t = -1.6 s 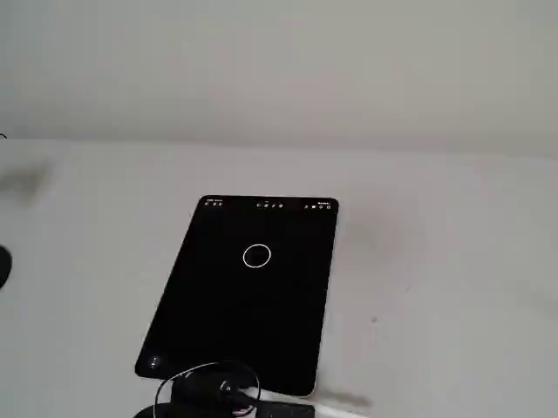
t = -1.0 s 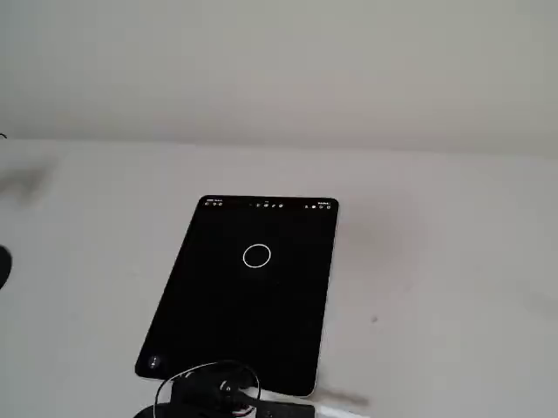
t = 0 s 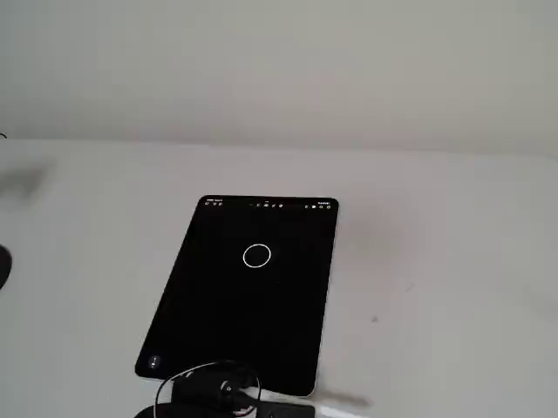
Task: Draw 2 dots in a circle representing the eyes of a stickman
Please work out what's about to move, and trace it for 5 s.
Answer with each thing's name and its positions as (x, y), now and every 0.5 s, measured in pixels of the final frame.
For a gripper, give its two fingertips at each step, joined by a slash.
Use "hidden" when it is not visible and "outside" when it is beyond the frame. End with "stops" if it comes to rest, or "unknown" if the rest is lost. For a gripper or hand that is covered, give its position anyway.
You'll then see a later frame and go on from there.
white stylus pen: (307, 406) (291, 322) (284, 257) (278, 228) (259, 210) (248, 196) (244, 193) (246, 195) (248, 189) (250, 184) (252, 186)
black robot gripper: (264, 403)/(268, 392) (264, 345)/(275, 343) (271, 294)/(286, 297) (272, 261)/(287, 262) (255, 244)/(269, 244) (246, 230)/(260, 229) (243, 227)/(257, 225) (244, 228)/(258, 227) (245, 222)/(259, 221) (245, 215)/(259, 216) (249, 219)/(263, 219)

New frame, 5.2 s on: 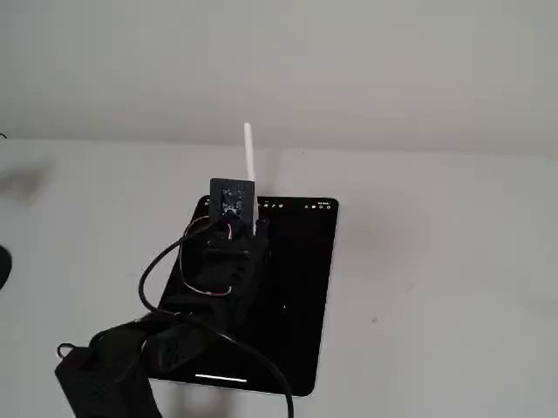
white stylus pen: (252, 187) (253, 192) (254, 196) (257, 195) (264, 184) (278, 161) (282, 238) (285, 331) (287, 401) stops
black robot gripper: (249, 221)/(263, 221) (250, 227)/(264, 226) (252, 231)/(266, 230) (254, 230)/(268, 230) (253, 216)/(266, 219) (248, 187)/(260, 195) (246, 256)/(254, 258) (244, 341)/(248, 335) (243, 404)/(244, 392) stops

